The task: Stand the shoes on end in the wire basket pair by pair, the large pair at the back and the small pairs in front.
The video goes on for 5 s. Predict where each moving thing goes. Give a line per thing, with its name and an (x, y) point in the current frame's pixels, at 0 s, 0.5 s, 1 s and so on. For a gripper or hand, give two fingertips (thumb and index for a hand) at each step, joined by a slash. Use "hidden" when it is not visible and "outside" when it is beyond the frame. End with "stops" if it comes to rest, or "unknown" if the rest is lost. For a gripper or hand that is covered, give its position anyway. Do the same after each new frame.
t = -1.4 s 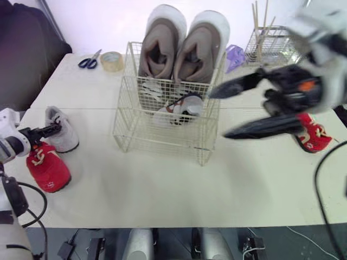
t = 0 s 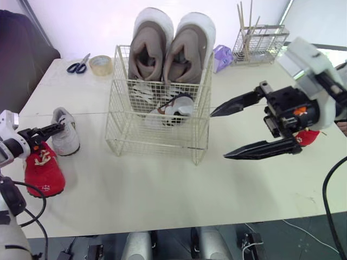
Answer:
small white shoe: (66, 132) (58, 122) (51, 111) (62, 98) (99, 79) (137, 60) (137, 66) (137, 73) (139, 74) (139, 75) (139, 80)
cream wire basket: (159, 109) (160, 109) (160, 109) (161, 109) (163, 109) (165, 109) stops
left gripper: (61, 124)/(65, 127) (53, 116)/(57, 119) (45, 108)/(49, 111) (54, 95)/(59, 99) (87, 75)/(96, 81) (120, 54)/(133, 63) (121, 61)/(132, 71) (123, 67)/(132, 79) (122, 68)/(131, 82) (123, 68)/(132, 81) (121, 71)/(136, 87)
right gripper: (210, 115)/(223, 156) (211, 105)/(221, 147) (212, 95)/(220, 138) (214, 88)/(219, 129) (216, 84)/(218, 122) (219, 81)/(217, 115) (219, 79)/(217, 114) (219, 76)/(217, 112) (216, 108)/(216, 140) (212, 109)/(210, 140) (210, 106)/(208, 137)

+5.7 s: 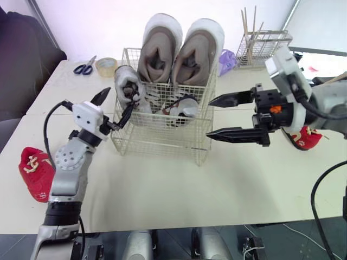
small red shoe: (300, 129) (300, 129) (301, 130) (301, 130) (301, 130) (296, 128) (298, 118) (314, 71) (261, 46) (202, 110) (194, 129)
left gripper: (111, 87)/(134, 103) (106, 107)/(125, 120) (68, 86)/(88, 96) (119, 110)/(133, 132) (170, 135)/(178, 168) (162, 132)/(172, 162) (153, 124)/(166, 152) (139, 100)/(153, 123) (124, 86)/(128, 100) (143, 89)/(137, 103) (176, 114)/(172, 136)
right gripper: (208, 104)/(205, 135) (204, 105)/(202, 135) (228, 89)/(222, 109) (276, 117)/(261, 128) (324, 146)/(299, 146) (310, 136)/(291, 140) (306, 119)/(290, 128) (331, 84)/(314, 96) outside (210, 71)/(239, 104) (191, 89)/(230, 113)
human hand: outside outside outside outside (323, 103)/(318, 100) (320, 102)/(315, 98) (317, 101)/(312, 97) outside (321, 97)/(315, 93) (322, 97)/(317, 93) outside

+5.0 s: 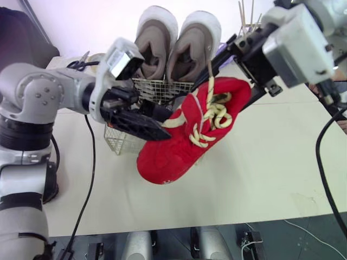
small red shoe: (194, 129) (191, 124) (165, 73) (171, 72) (177, 78) (183, 82) (189, 65) (195, 82) (196, 109) (190, 124) (182, 127)
small red shoe: (35, 178) (35, 178) (38, 175) (39, 173) stops
left gripper: (176, 114)/(172, 136) (171, 125)/(180, 135) (153, 96)/(161, 96) (158, 96)/(166, 96) (162, 100)/(171, 99) (161, 102)/(171, 104) (142, 93)/(151, 105) (130, 99)/(139, 120) (133, 114)/(141, 140) (133, 116)/(141, 141) (132, 116)/(139, 138)
right gripper: (191, 89)/(230, 113) (187, 87)/(225, 115) (230, 56)/(237, 68) (212, 66)/(212, 74) (202, 76)/(198, 79) (200, 80)/(194, 80) (206, 57)/(199, 65) (212, 72)/(208, 86) (210, 102)/(207, 115) (204, 116)/(200, 132) (203, 116)/(197, 137)

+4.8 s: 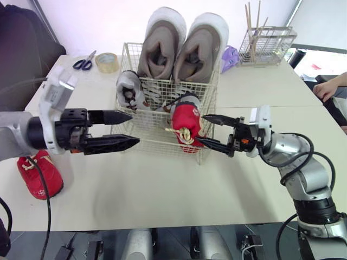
small white shoe: (134, 96) (133, 96) (130, 97) (124, 98) (120, 99) (118, 100) (133, 100) (138, 100) (134, 100) stops
small red shoe: (188, 126) (173, 129) (165, 131) (160, 132) (158, 132) (157, 133) (168, 132) stops
small red shoe: (40, 172) (40, 173) (37, 175) (32, 180) (28, 184) (25, 186) (45, 173) (52, 171) (77, 110) (102, 67) (121, 96)
cream wire basket: (164, 107) (163, 107) (161, 107) (156, 108) (153, 109) (152, 109) (164, 109) stops
left gripper: (133, 116)/(140, 140) (130, 115)/(137, 136) (89, 115)/(101, 129) (25, 139)/(36, 147) (0, 168)/(8, 171) (0, 191)/(6, 187) (33, 174)/(37, 170) (45, 174)/(49, 171) (65, 113)/(73, 112) (86, 70)/(96, 72) (106, 96)/(115, 102)
right gripper: (201, 116)/(196, 138) (206, 115)/(200, 135) (204, 100)/(204, 129) (198, 106)/(218, 148) (188, 112)/(213, 155) (177, 106)/(191, 144) (191, 105)/(206, 142) (192, 103)/(203, 141) (203, 104)/(211, 138) (211, 102)/(216, 133) (207, 90)/(214, 120)

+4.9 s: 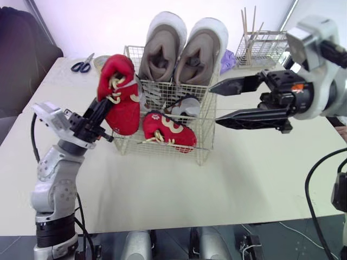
small white shoe: (134, 99) (134, 99) (136, 99) (136, 100) (137, 100) (136, 100) (134, 100) (132, 99) (130, 100) (127, 100) (126, 100)
small red shoe: (169, 132) (169, 132) (173, 133) (173, 133) (177, 134) (176, 134) (175, 134) (174, 134) (172, 134) (170, 134) (169, 134)
small red shoe: (120, 95) (125, 101) (131, 105) (132, 109) (135, 118) (131, 123) (128, 125) (126, 125) (124, 125) (121, 126) (120, 126)
cream wire basket: (165, 109) (165, 109) (166, 110) (167, 110) (167, 110) (166, 110) (165, 109) (164, 109) (162, 109) (159, 109) (158, 109)
left gripper: (105, 95)/(114, 100) (109, 101)/(117, 108) (113, 105)/(122, 112) (115, 110)/(123, 117) (119, 119)/(130, 128) (111, 122)/(129, 136) (95, 113)/(110, 122) (86, 119)/(99, 125) (85, 136)/(97, 142) (88, 147)/(99, 154) (92, 139)/(104, 146)
right gripper: (208, 90)/(215, 120) (207, 89)/(211, 117) (207, 88)/(214, 117) (208, 97)/(214, 127) (203, 100)/(208, 130) (200, 107)/(205, 138) (199, 114)/(201, 142) (188, 115)/(183, 144) (179, 112)/(170, 141) (176, 110)/(163, 138) (175, 112)/(155, 134)

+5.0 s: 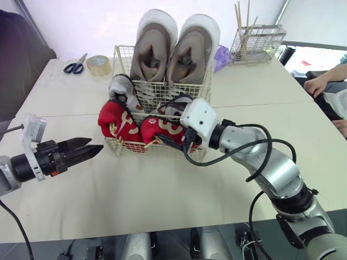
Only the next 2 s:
small white shoe: (126, 100) (133, 97) stops
small red shoe: (169, 134) (178, 126) (186, 122) (193, 118) (196, 119)
small red shoe: (120, 126) (132, 123) (134, 123) stops
cream wire basket: (158, 109) (164, 100) stops
left gripper: (92, 139)/(104, 146) (98, 138)/(109, 144) (103, 137)/(114, 143) (107, 137)/(117, 143) (107, 135)/(118, 141)
right gripper: (175, 112)/(155, 134) (187, 91)/(170, 121) (210, 90)/(190, 118) (229, 92)/(206, 117) (232, 101)/(209, 125)

